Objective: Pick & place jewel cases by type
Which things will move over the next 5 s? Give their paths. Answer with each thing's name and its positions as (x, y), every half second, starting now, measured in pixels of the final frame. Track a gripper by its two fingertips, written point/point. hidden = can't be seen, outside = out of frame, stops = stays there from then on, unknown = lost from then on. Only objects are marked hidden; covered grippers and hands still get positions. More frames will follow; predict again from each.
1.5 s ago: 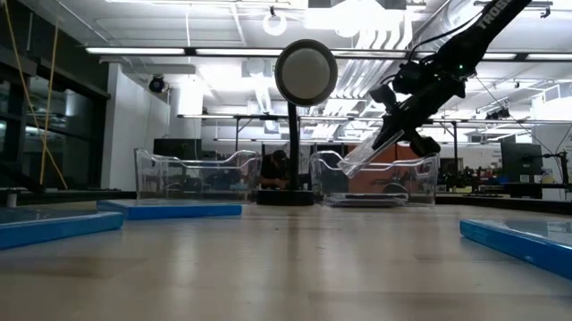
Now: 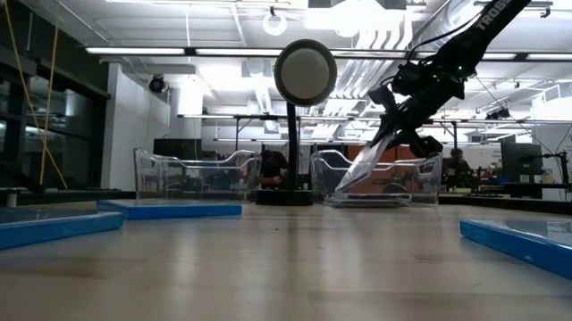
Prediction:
clear jewel case: (366, 162) (365, 162) (365, 162) (365, 171) (366, 193) stops
robot's left gripper: outside outside outside outside outside outside (116, 26)/(116, 26) (92, 83)/(92, 83) (88, 76)/(88, 76) (91, 118)/(91, 118) (131, 120)/(131, 120)
robot's right gripper: (370, 148)/(374, 152) (369, 145)/(376, 154) (370, 135)/(379, 151) (366, 129)/(374, 144) (382, 112)/(391, 125) (371, 50)/(379, 64) (396, 1)/(405, 20) (336, 7)/(344, 36) (285, 41)/(296, 71) (272, 55)/(285, 85) (273, 47)/(284, 80)

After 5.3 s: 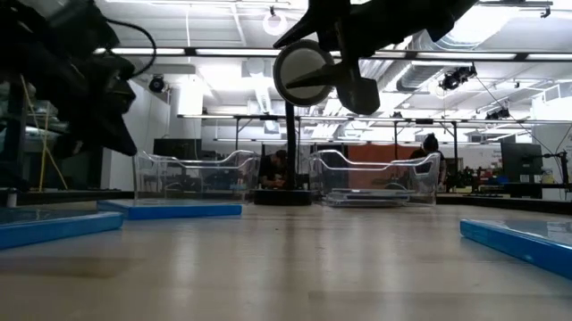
translucent blue disc case: (167, 209) (167, 209) (168, 209) (170, 209) (173, 209) (187, 209) (193, 209) (197, 209) (201, 211) (214, 214) (205, 211)
robot's left gripper: (136, 145)/(136, 145) (131, 185)/(137, 177) (152, 176)/(161, 159) (122, 180)/(130, 174) (115, 201)/(122, 196) (126, 200)/(129, 185) (138, 193)/(135, 176) (147, 198)/(150, 190) (143, 195)/(143, 181) (153, 205)/(152, 187) (175, 198)/(174, 173)
robot's right gripper: (275, 46)/(286, 80) (291, 75)/(303, 105) (290, 84)/(303, 112) (291, 92)/(304, 117) (290, 92)/(306, 117) (324, 116)/(348, 138) (298, 165)/(326, 191) (273, 176)/(299, 204) (277, 184)/(300, 207) (285, 193)/(311, 216) (280, 185)/(304, 208)

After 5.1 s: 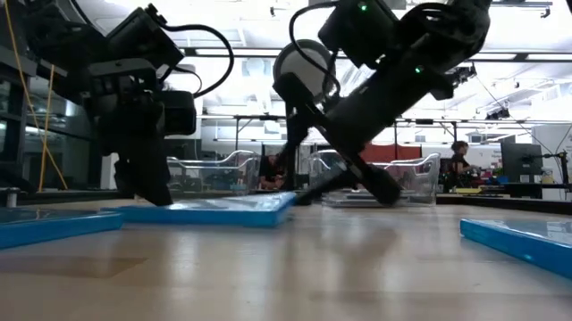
translucent blue disc case: (204, 210) (193, 205) (199, 214) stops
robot's left gripper: (174, 198)/(173, 172) (175, 197)/(174, 172) (182, 194)/(184, 169) (154, 166)/(160, 155) (106, 186)/(111, 184) (91, 216)/(99, 213) (91, 217)/(98, 215) (98, 217)/(104, 216) (103, 217)/(109, 215) (116, 216)/(122, 214) (113, 220)/(119, 218)
robot's right gripper: (269, 172)/(291, 196) (254, 155)/(274, 182) (274, 186)/(298, 210) (279, 190)/(304, 213) (283, 195)/(307, 218) (278, 190)/(301, 213) (278, 192)/(301, 212) (278, 202)/(302, 223) (280, 203)/(305, 225) (278, 212)/(302, 233) (260, 188)/(281, 212)

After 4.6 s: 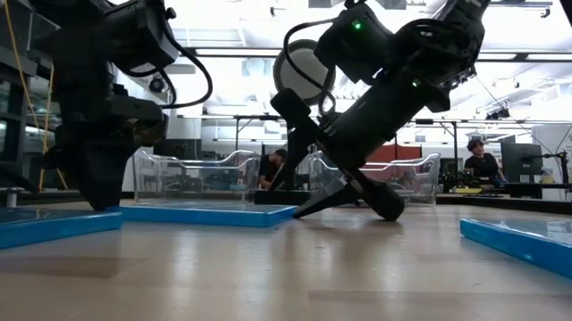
translucent blue disc case: (202, 213) (197, 213) (192, 212) (179, 182) (168, 146) (189, 166) (201, 169) (208, 174) (206, 168) (195, 136) (200, 64)
robot's left gripper: (116, 218)/(122, 216) (113, 220)/(119, 218) (112, 220)/(118, 218) (112, 220)/(118, 218) (117, 219)/(123, 217) (137, 215)/(143, 212) (144, 212)/(150, 209) (143, 212)/(149, 209) (136, 202)/(142, 201) (138, 155)/(144, 153) (144, 122)/(148, 119)
robot's right gripper: (273, 212)/(297, 234) (259, 180)/(279, 204) (251, 169)/(270, 195) (250, 169)/(269, 196) (235, 79)/(247, 113) (242, 105)/(257, 135) (249, 122)/(265, 149) (257, 136)/(263, 146) (258, 131)/(262, 138) (248, 101)/(250, 105) (248, 26)/(249, 30)

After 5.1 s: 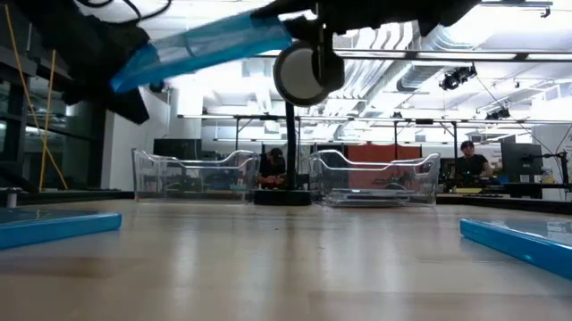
robot's left gripper: (146, 115)/(151, 112) (147, 90)/(150, 86) (144, 79)/(147, 75) (143, 82)/(146, 78) (141, 88)/(143, 84) (154, 58)/(156, 52) outside outside outside outside outside
robot's right gripper: (252, 15)/(253, 19) outside outside outside outside outside outside outside outside outside outside

